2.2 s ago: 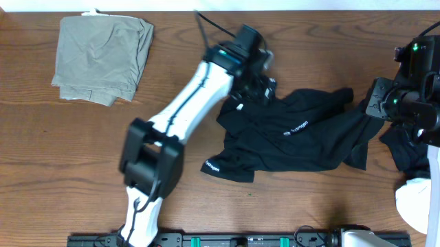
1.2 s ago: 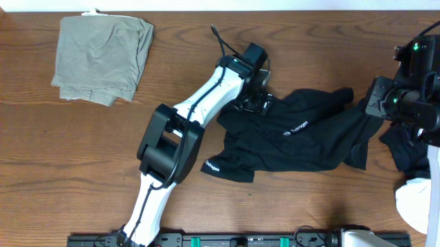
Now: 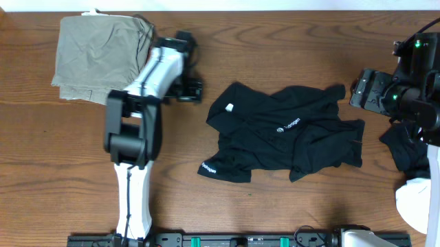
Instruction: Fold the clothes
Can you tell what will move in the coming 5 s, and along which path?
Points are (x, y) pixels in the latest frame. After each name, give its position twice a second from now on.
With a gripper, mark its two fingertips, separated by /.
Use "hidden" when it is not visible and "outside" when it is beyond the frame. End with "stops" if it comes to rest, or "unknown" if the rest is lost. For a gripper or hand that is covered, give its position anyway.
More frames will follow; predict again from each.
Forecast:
black polo shirt with white logo: (282, 133) (282, 133) (282, 133) (282, 133) (282, 133) (261, 127) (219, 115) (207, 112) stops
robot's left gripper: (165, 103)/(190, 104) (144, 104)/(169, 98) (221, 98)/(222, 98) (252, 105)/(252, 105) (253, 105)/(253, 106) (227, 100)/(227, 100) (182, 96)/(182, 96) (163, 79)/(186, 78) (158, 74)/(190, 71) (131, 83)/(162, 75) (131, 84)/(163, 76)
robot's right gripper: (354, 85)/(392, 97) (348, 82)/(385, 93) (344, 81)/(378, 92) (343, 82)/(376, 92) (343, 82)/(376, 92) (343, 84)/(376, 93) (343, 83)/(376, 93) (310, 82)/(340, 88) (250, 114)/(277, 108) (235, 125)/(253, 119) (231, 131)/(248, 123)

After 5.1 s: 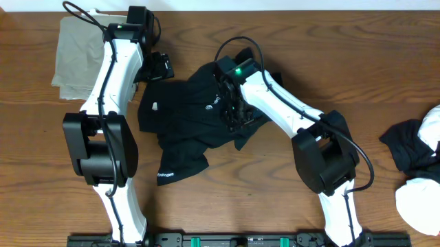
robot's left gripper: (131, 84)/(163, 77) (132, 85)/(164, 77) (166, 70)/(194, 64) (201, 50)/(227, 47) (216, 45)/(241, 44) (226, 44)/(251, 42) (235, 52)/(263, 47) (230, 56)/(253, 48) (232, 57)/(253, 50) (235, 57)/(252, 51) (238, 61)/(248, 57)
robot's right gripper: (232, 132)/(249, 125) (242, 131)/(243, 130) (249, 134)/(249, 134) (256, 129)/(256, 129) (263, 126)/(263, 126) (287, 122)/(287, 122) (287, 121)/(287, 121) (286, 121)/(286, 121) (281, 123)/(281, 123) stops

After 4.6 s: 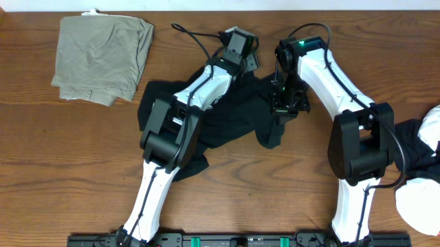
black polo shirt with white logo: (208, 115) (208, 115) (208, 113) (214, 106) (231, 98) (241, 106) (250, 113) (260, 86) (266, 32) (262, 40) (256, 95)
robot's left gripper: (235, 60)/(252, 54) (240, 60)/(246, 58) (237, 46)/(238, 46) (200, 27)/(201, 26) (162, 22)/(162, 22) (134, 29)/(135, 29) (132, 65)/(133, 65) outside outside (145, 35)/(145, 34) (156, 99)/(162, 97)
robot's right gripper: (280, 123)/(280, 123) (279, 122)/(279, 122) (280, 120)/(280, 120) (305, 100)/(305, 100) (352, 89)/(352, 89) (374, 77)/(374, 77) (381, 82)/(381, 82) (387, 18)/(387, 18) outside (358, 46)/(358, 46) (349, 104)/(351, 105)

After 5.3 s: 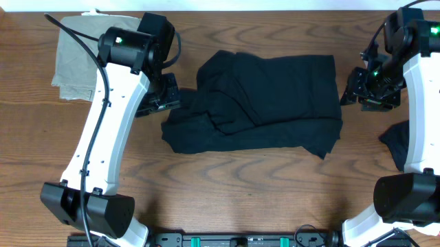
black polo shirt with white logo: (256, 106) (256, 106) (256, 106) (256, 106) (256, 106) (256, 106) (256, 106) (256, 106) (256, 106) (256, 108) (250, 117)
robot's left gripper: (148, 111)/(169, 106) (147, 108)/(185, 100) (162, 132)/(196, 122) (171, 146)/(201, 131) (174, 153)/(202, 137) (184, 153)/(191, 149) (177, 156)/(182, 154) (170, 149)/(196, 136) (178, 147)/(195, 139) (182, 160)/(183, 159) (174, 174)/(177, 173)
robot's right gripper: (343, 103)/(361, 108) (334, 102)/(363, 109) (317, 97)/(354, 103) (316, 94)/(353, 100) (307, 112)/(341, 118) (307, 112)/(340, 119) (300, 123)/(333, 128) (300, 130)/(332, 136) (300, 130)/(332, 136) (299, 129)/(332, 135) (300, 133)/(333, 139)

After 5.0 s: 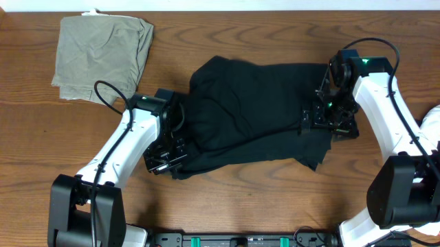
black polo shirt with white logo: (250, 117) (241, 123) (240, 126) stops
robot's left gripper: (174, 174)/(177, 173) (158, 160)/(173, 155) (154, 158)/(173, 154) (147, 164)/(180, 155) (151, 178)/(182, 166) (153, 189)/(181, 172) (165, 185)/(180, 176) (166, 185)/(167, 185) (166, 149)/(168, 148) (144, 157)/(175, 141) (144, 157)/(174, 142)
robot's right gripper: (300, 133)/(333, 139) (289, 133)/(322, 137) (287, 138)/(320, 141) (286, 137)/(319, 140) (285, 136)/(318, 139) (285, 136)/(318, 139) (284, 135)/(318, 139) (284, 136)/(318, 139) (288, 149)/(320, 152) (272, 179)/(302, 182) (272, 182)/(304, 194)

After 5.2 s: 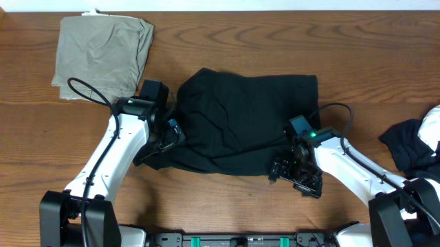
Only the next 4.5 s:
robot's left gripper: (144, 157)/(174, 142) (144, 157)/(174, 142) (143, 159)/(174, 144) (143, 159)/(174, 144) (143, 159)/(174, 144) (143, 159)/(174, 144) (143, 159)/(174, 144) (143, 159)/(174, 144) (147, 159)/(178, 143) (154, 170)/(182, 151)
robot's right gripper: (273, 183)/(302, 195) (279, 182)/(303, 193) (289, 169)/(310, 184) (303, 171)/(322, 191) (304, 171)/(317, 190) (300, 170)/(312, 189) (295, 172)/(305, 189) (296, 174)/(304, 188) (300, 179)/(301, 180) (300, 178)/(301, 180)

